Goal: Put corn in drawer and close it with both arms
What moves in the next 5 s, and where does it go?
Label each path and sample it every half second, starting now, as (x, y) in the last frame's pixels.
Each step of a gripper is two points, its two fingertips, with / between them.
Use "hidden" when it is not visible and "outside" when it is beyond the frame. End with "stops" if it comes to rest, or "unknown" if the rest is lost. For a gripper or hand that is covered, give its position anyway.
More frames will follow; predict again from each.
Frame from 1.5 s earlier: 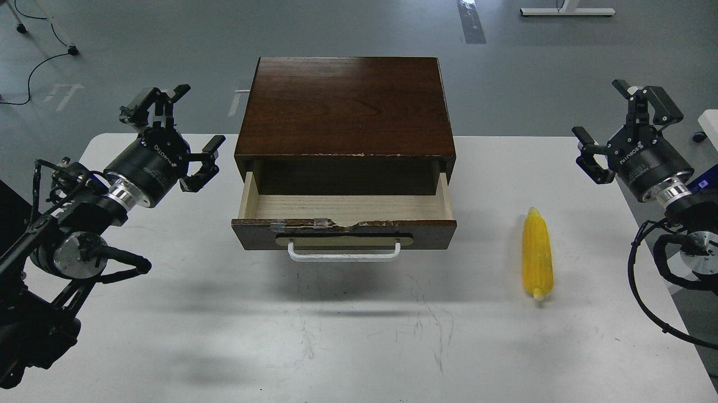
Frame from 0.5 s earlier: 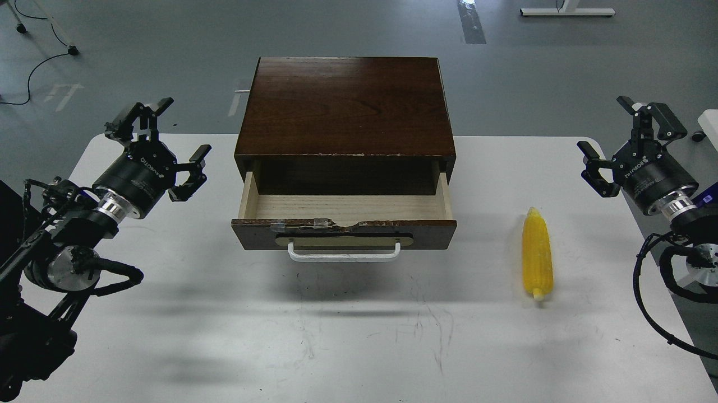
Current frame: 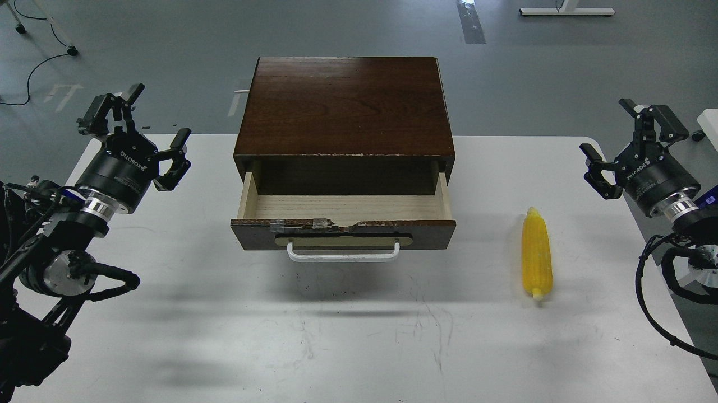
yellow corn cob: (537, 253) (537, 253) (537, 253) (537, 252) (537, 248) (536, 245) (507, 97) (429, 122) (395, 171) (373, 186) (373, 193)
robot's right gripper: (622, 102)/(584, 143) (614, 74)/(607, 115) (584, 214)/(616, 221) (549, 243)/(580, 247) (533, 252)/(556, 254) (542, 252)/(542, 252) (525, 92)/(526, 92) (428, 133)/(429, 132) (405, 187)/(405, 182) (389, 210)/(390, 166) (380, 156)/(398, 107)

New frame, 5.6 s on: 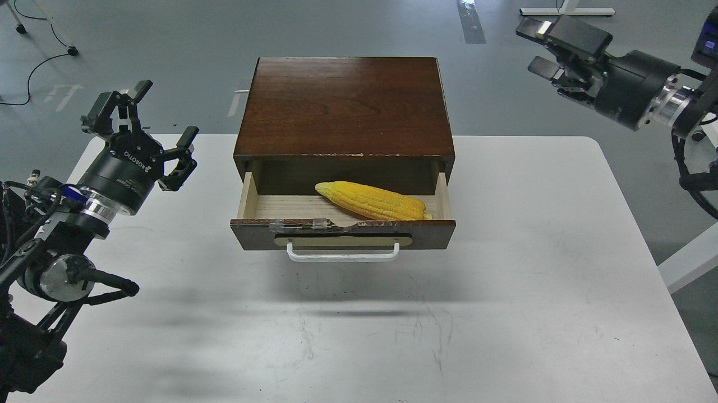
yellow corn cob: (374, 201) (374, 201) (374, 201) (374, 201) (374, 201) (373, 200) (371, 193) (371, 188) (371, 179) (370, 171) hidden
wooden drawer with white handle: (343, 212) (343, 212) (343, 212) (343, 212) (343, 212) (343, 211) (341, 203) (342, 198) (342, 191) (342, 182) (343, 175)
robot's left gripper: (142, 78)/(189, 120) outside/(260, 45) (414, 201)/(414, 200) (427, 317)/(427, 317) (370, 284)/(370, 284) (355, 264)/(355, 264) (351, 251)/(351, 251) (346, 243)/(346, 243) (340, 230)/(340, 230) (338, 221)/(338, 221) (339, 212)/(339, 212)
robot's right gripper: (554, 37)/(552, 81) (597, 128)/(580, 171) (605, 137)/(590, 179) (603, 143)/(588, 185) (592, 147)/(578, 188) (589, 148)/(575, 189) (584, 150)/(571, 191) (584, 152)/(571, 193) (584, 156)/(571, 197) stops

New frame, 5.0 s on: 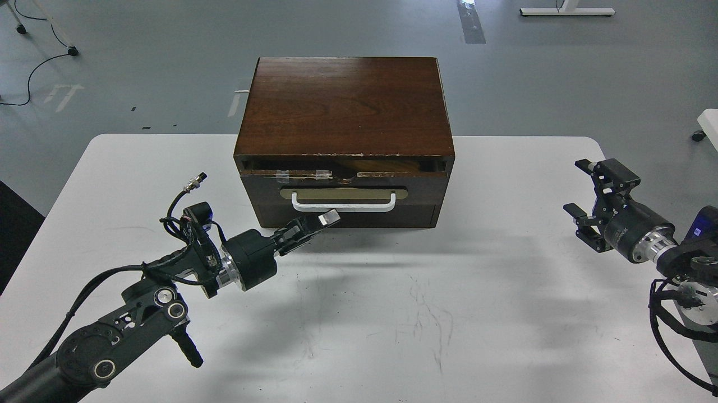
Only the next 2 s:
robot's left gripper: (340, 211)/(340, 211) (338, 202)/(338, 202) (334, 198)/(334, 198) (351, 222)/(351, 222) (271, 106)/(294, 145)

